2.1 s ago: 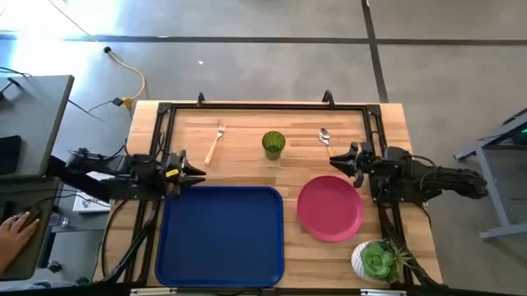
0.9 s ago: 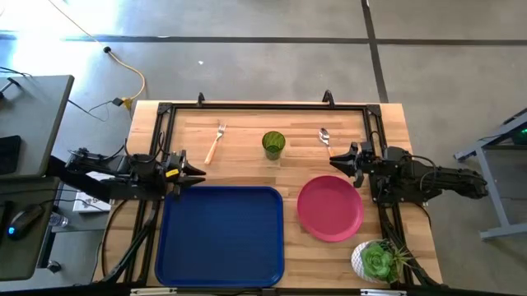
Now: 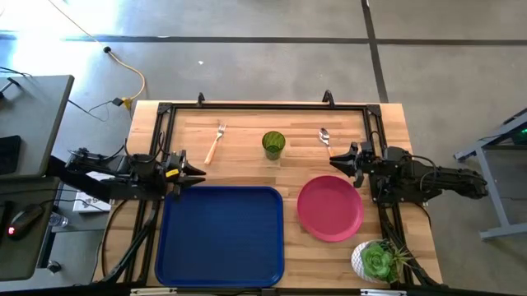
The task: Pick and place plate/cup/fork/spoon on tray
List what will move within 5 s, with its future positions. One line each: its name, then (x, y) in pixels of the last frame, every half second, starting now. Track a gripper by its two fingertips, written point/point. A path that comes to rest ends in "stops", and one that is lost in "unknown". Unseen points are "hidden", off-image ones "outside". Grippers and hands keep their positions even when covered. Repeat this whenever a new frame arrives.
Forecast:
robot's left gripper: (206, 174)/(206, 179) (206, 174)/(206, 179) (206, 174)/(206, 179) (206, 174)/(206, 179) (206, 173)/(206, 177) (199, 152)/(198, 156) (198, 129)/(199, 134) (200, 100)/(204, 105) (197, 78)/(202, 80) (208, 97)/(213, 98) (208, 112)/(216, 114)
robot's right gripper: (330, 162)/(330, 159) (330, 162)/(330, 159) (330, 162)/(330, 159) (330, 162)/(330, 159) (330, 159)/(330, 156) (332, 157)/(331, 154) (336, 148)/(336, 145) (341, 142)/(340, 139) stops

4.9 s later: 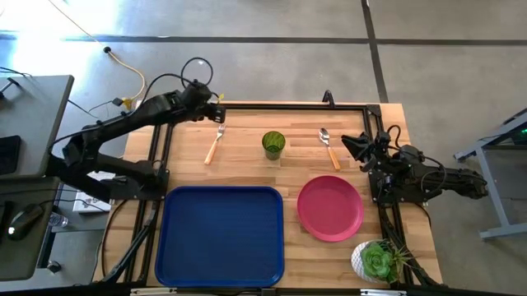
fork with orange handle: (215, 144) (215, 144) (215, 144) (215, 144) (215, 144) (214, 144) (213, 142) (215, 139) (203, 154) (193, 175) (184, 196)
robot's left gripper: (209, 107)/(217, 109) (212, 125)/(219, 127) (210, 137)/(218, 140) (210, 141)/(217, 144) (210, 144)/(216, 147) (211, 145)/(213, 145) (214, 142)/(215, 143) (217, 135)/(218, 136) (204, 150)/(206, 150) (188, 170)/(190, 170) (183, 190)/(185, 190)

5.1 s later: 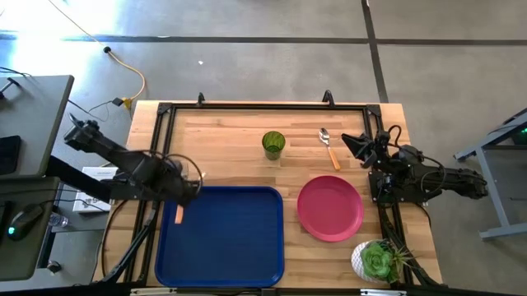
fork with orange handle: (183, 201) (176, 225) (180, 233) stops
robot's left gripper: (181, 195)/(183, 195) (175, 216)/(178, 217) (181, 225)/(184, 226) (179, 235)/(182, 236) (177, 242)/(180, 242) (176, 238)/(179, 239) (178, 237)/(180, 237) stops
robot's right gripper: (342, 136)/(342, 135) (340, 140)/(339, 138) (338, 143)/(337, 142) (337, 146)/(336, 145) stops

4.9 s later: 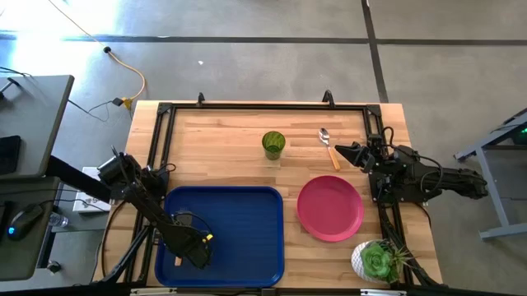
robot's left gripper: (178, 237)/(183, 238) (176, 236)/(181, 237) (191, 219)/(195, 220) (205, 190)/(209, 192) (210, 171)/(214, 173) (211, 157)/(214, 159) (210, 150)/(214, 152) (205, 139)/(208, 141) (199, 129)/(203, 132) stops
robot's right gripper: (336, 148)/(335, 147) (336, 148)/(335, 147) (346, 141)/(344, 139) (358, 131)/(356, 129) (342, 128)/(344, 125) (321, 123)/(324, 120) (296, 115)/(301, 109) (283, 125)/(289, 120) (279, 134)/(286, 131) (279, 140)/(286, 137) (283, 140)/(284, 140)

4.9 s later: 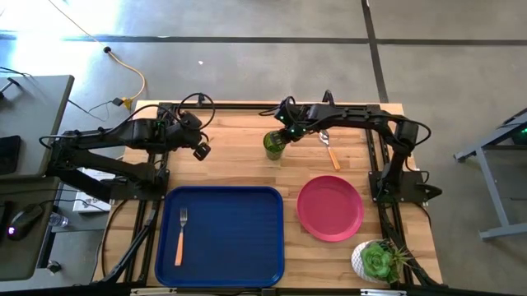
green cup: (275, 145) (267, 151) (259, 166) (263, 188) (262, 198) (261, 207) stops
robot's left gripper: (199, 128)/(202, 131) (200, 130)/(203, 134) (202, 135)/(204, 139) (204, 146)/(207, 148) (204, 148)/(207, 151) (204, 148)/(207, 151) (203, 149)/(206, 151) (203, 149)/(206, 151) (203, 148)/(206, 151) (203, 147)/(205, 151) (205, 162)/(206, 166)
robot's right gripper: (282, 140)/(284, 139) (275, 144)/(275, 144) (265, 157)/(265, 157) (270, 180)/(270, 180) (267, 196)/(267, 196) (266, 198)/(266, 198) (266, 199)/(266, 199) (265, 201)/(268, 198) (260, 194)/(263, 190) (249, 166)/(252, 162) (251, 130)/(255, 126)

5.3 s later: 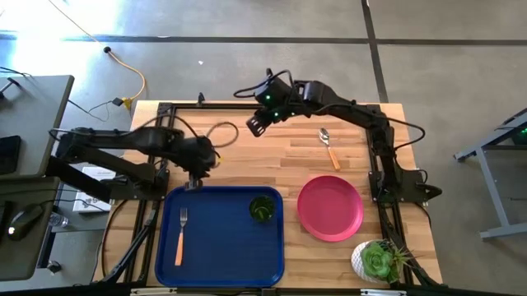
fork with orange handle: (181, 237) (181, 237) (181, 237) (181, 237) (181, 237) (185, 222) (188, 207) (190, 194) (193, 185) (194, 177) (194, 169)
green cup: (262, 209) (262, 209) (262, 209) (262, 208) (263, 208) (264, 195) (266, 183) (267, 170) (268, 160) (268, 152) (267, 144)
blue tray: (221, 236) (221, 236) (221, 236) (221, 236) (221, 236) (223, 222) (226, 209) (228, 195) (230, 186) (231, 178) (231, 169)
robot's left gripper: (209, 171)/(209, 175) (220, 185)/(220, 190) (225, 192)/(224, 196) (225, 197)/(225, 201) (228, 192)/(228, 195) (233, 181)/(232, 185) (235, 168)/(235, 172) (236, 155)/(236, 159) (237, 147)/(238, 150) (237, 135)/(238, 138) (237, 125)/(238, 128)
robot's right gripper: (255, 119)/(259, 116) (258, 110)/(262, 107) (267, 94)/(271, 92) stops

